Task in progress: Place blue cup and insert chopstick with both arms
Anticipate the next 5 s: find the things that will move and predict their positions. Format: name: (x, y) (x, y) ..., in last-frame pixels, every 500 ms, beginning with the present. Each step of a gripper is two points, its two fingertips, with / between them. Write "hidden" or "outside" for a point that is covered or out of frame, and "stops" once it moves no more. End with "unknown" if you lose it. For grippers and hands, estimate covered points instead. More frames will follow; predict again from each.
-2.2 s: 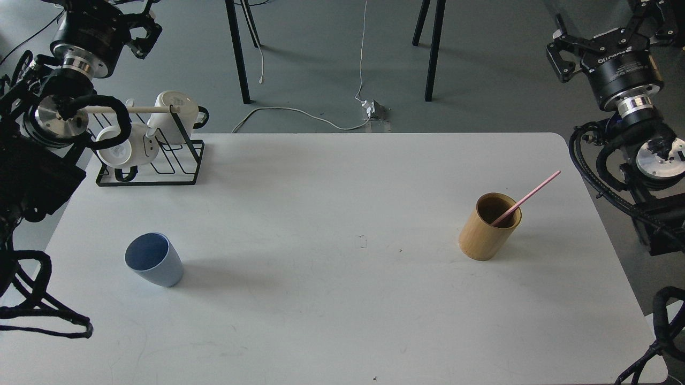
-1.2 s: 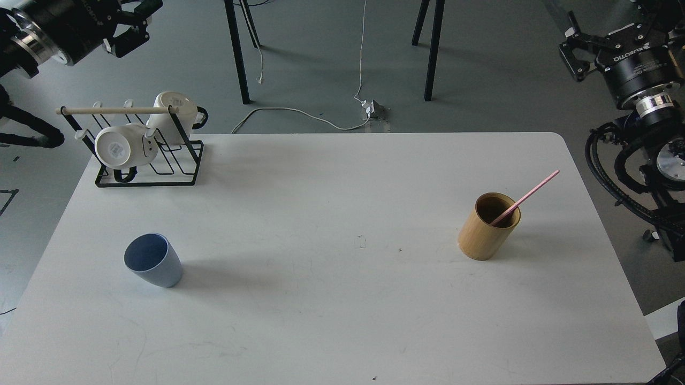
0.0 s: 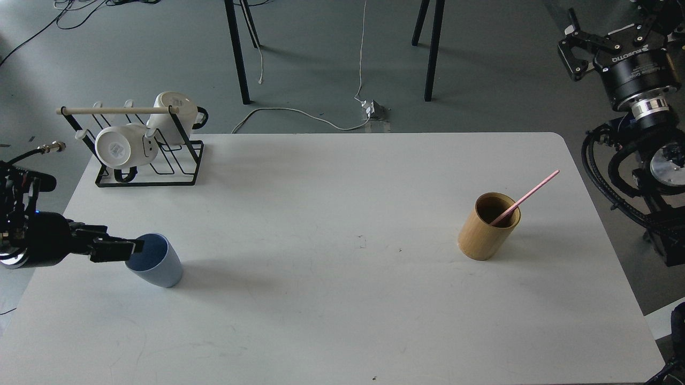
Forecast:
blue cup: (154, 260) (154, 260) (175, 244) (332, 197) (375, 243) (374, 259) stops
robot's left gripper: (136, 247)/(103, 234) (138, 245)/(134, 243) (156, 230)/(155, 230) (318, 174)/(316, 173) (370, 226)/(368, 223) (363, 235)/(360, 230) (379, 220)/(355, 192) (350, 39)/(335, 72) outside/(191, 0) outside/(183, 0) outside/(188, 5)
robot's right gripper: outside/(576, 2) outside/(582, 0) outside outside outside outside outside outside outside (588, 158)/(618, 174) (522, 194)/(539, 197)

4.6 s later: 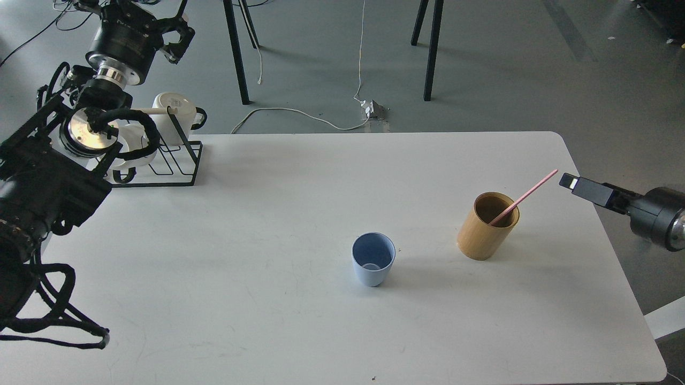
pink chopstick: (517, 204) (517, 204) (524, 153) (531, 103) (485, 83) (405, 178) (382, 210) (379, 224) stops
robot's left gripper: outside/(187, 1) outside/(189, 5) outside/(199, 12) outside/(199, 6) outside/(196, 3) outside/(195, 3) outside/(194, 3) outside/(193, 4) outside/(194, 4) outside/(194, 4) outside/(213, 8)
robot's right gripper: (564, 178)/(594, 188) (515, 191)/(529, 193) (514, 193)/(515, 193) (534, 122)/(534, 122) (478, 61)/(478, 61) (384, 173)/(384, 173) (381, 190)/(385, 190) (373, 206)/(377, 205) (367, 209)/(399, 203) (407, 34)/(432, 59) outside

